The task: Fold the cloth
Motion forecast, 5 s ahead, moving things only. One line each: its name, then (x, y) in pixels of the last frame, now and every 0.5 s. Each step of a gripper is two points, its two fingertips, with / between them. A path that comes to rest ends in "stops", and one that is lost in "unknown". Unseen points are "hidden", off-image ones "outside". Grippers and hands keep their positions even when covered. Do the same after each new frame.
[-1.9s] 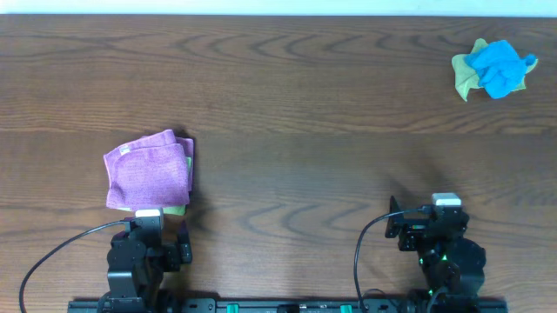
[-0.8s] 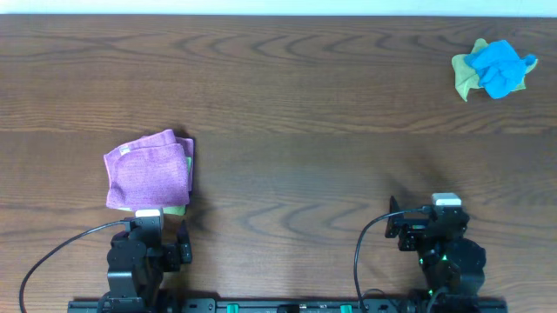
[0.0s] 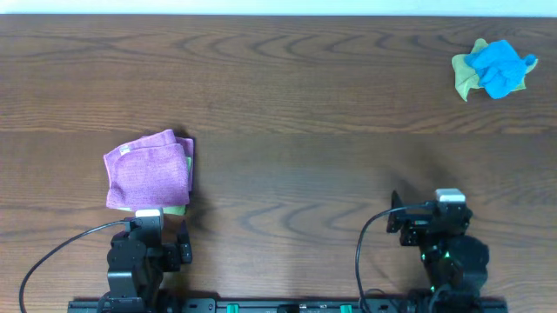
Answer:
blue cloth: (500, 68) (500, 68) (500, 68) (500, 68) (500, 68) (498, 68) (494, 68) (468, 80) (437, 95) (385, 106) (350, 98)
robot's right gripper: (395, 192)/(441, 192) (444, 129)/(496, 139) (484, 67)/(531, 85) (505, 53)/(552, 75) (540, 41)/outside (505, 46)/(530, 76) (499, 61)/(509, 74) (490, 62)/(490, 62) (454, 78)/(454, 78) (387, 99)/(387, 99) (340, 94)/(340, 94)

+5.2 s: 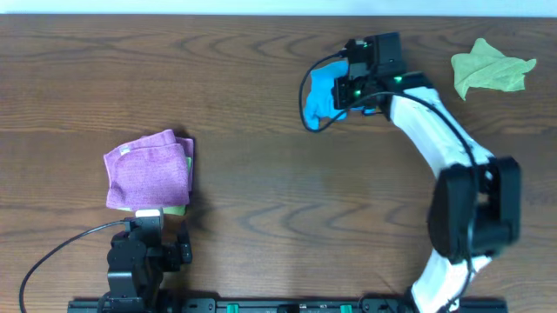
blue cloth: (339, 93) (330, 90) (320, 88) (319, 87) (317, 87) (313, 88) (309, 90) (294, 110) (286, 126) stops
robot's right gripper: (332, 92)/(332, 92) (293, 80)/(323, 77) (303, 80)/(339, 81) (322, 97)/(359, 96) (320, 101)/(348, 100) (322, 97)/(338, 96) (328, 118)/(328, 118) (288, 148)/(288, 148) (257, 167)/(269, 162) (274, 132)/(301, 124) (325, 150)/(348, 151)

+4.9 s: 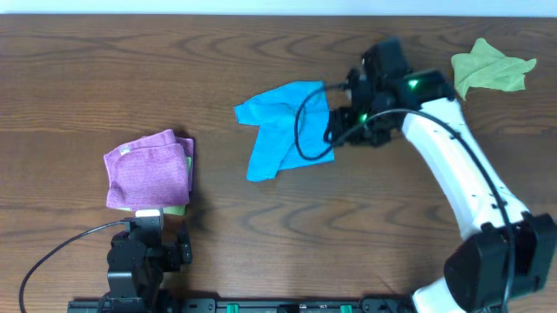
robot's left gripper: (141, 227)/(184, 224) (138, 227)/(181, 223) (155, 225)/(195, 220) (168, 173)/(206, 160) (210, 163)/(238, 141) (221, 174)/(248, 149) (231, 184)/(258, 158) (240, 185)/(265, 159) (241, 187)/(268, 161) (253, 182)/(272, 166) (255, 169)/(256, 169)
robot's right gripper: (325, 141)/(348, 142) (325, 174)/(346, 176) (322, 173)/(345, 177) (321, 166)/(342, 171) (316, 155)/(335, 161) (315, 151)/(332, 158) (320, 147)/(331, 152) (321, 148)/(323, 148) stops

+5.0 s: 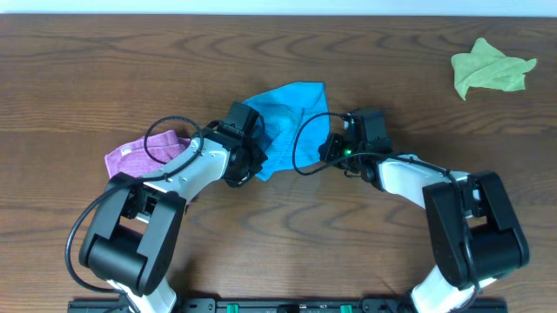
blue cloth: (287, 128) (286, 141) (287, 151) (287, 165) (276, 184) (272, 191) (272, 191) (272, 191) (272, 191) (272, 190) (276, 183)
robot's left gripper: (255, 169)/(256, 169) (237, 177)/(238, 177) (237, 187)/(238, 186) (236, 205)/(237, 205) (205, 221)/(220, 214) (188, 225)/(213, 215) (192, 209)/(217, 199) (194, 177)/(218, 166) (176, 168)/(196, 153) stops
robot's right gripper: (320, 150)/(320, 150) (330, 164)/(330, 164) (338, 180)/(338, 180) (345, 194)/(345, 194) (357, 200)/(370, 204) (348, 183)/(376, 186) (321, 158)/(348, 150) (292, 176)/(313, 159) (289, 176)/(308, 158) (287, 174)/(300, 161) (308, 164)/(308, 164)

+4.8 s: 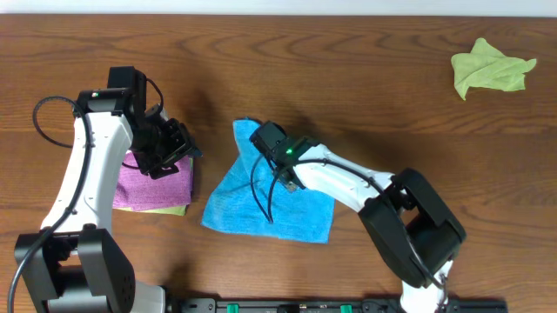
blue cloth: (273, 187) (281, 176) (287, 174) (293, 172) (294, 171) stops
robot's right gripper: (300, 166)/(301, 165) (309, 150)/(309, 150) (322, 149)/(327, 145) (326, 141)/(330, 139) (320, 141)/(335, 133) (310, 134)/(326, 127) (309, 143)/(324, 136) (319, 141)/(332, 135) (326, 144)/(326, 144) (346, 137)/(349, 136) (309, 133)/(327, 124)

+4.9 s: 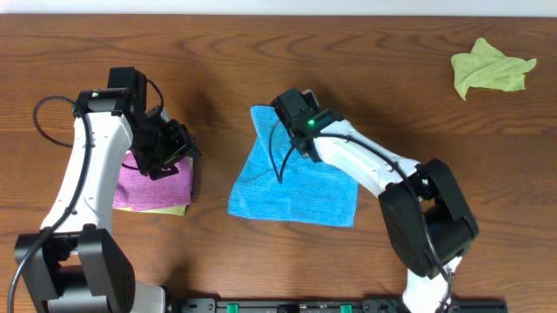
blue cloth: (297, 169) (297, 169) (297, 169) (300, 163) (302, 161) (309, 157) (319, 151) (329, 145) stops
robot's left gripper: (178, 170)/(199, 155) (178, 170)/(199, 155) (178, 171)/(199, 156) (178, 172)/(199, 157) (178, 172)/(199, 157) (178, 172)/(199, 157) (178, 174)/(199, 159) (178, 175)/(199, 160) (183, 160)/(202, 148) (212, 148)/(212, 148) (199, 136)/(200, 136)
robot's right gripper: (314, 137)/(333, 127) (309, 128)/(325, 121) (309, 133)/(323, 127) (317, 128)/(328, 124) (329, 124)/(329, 124) (342, 119)/(342, 119) (373, 108)/(373, 108) (388, 105)/(415, 99) (353, 100)/(374, 97) (306, 125)/(306, 125) (286, 136)/(286, 136)

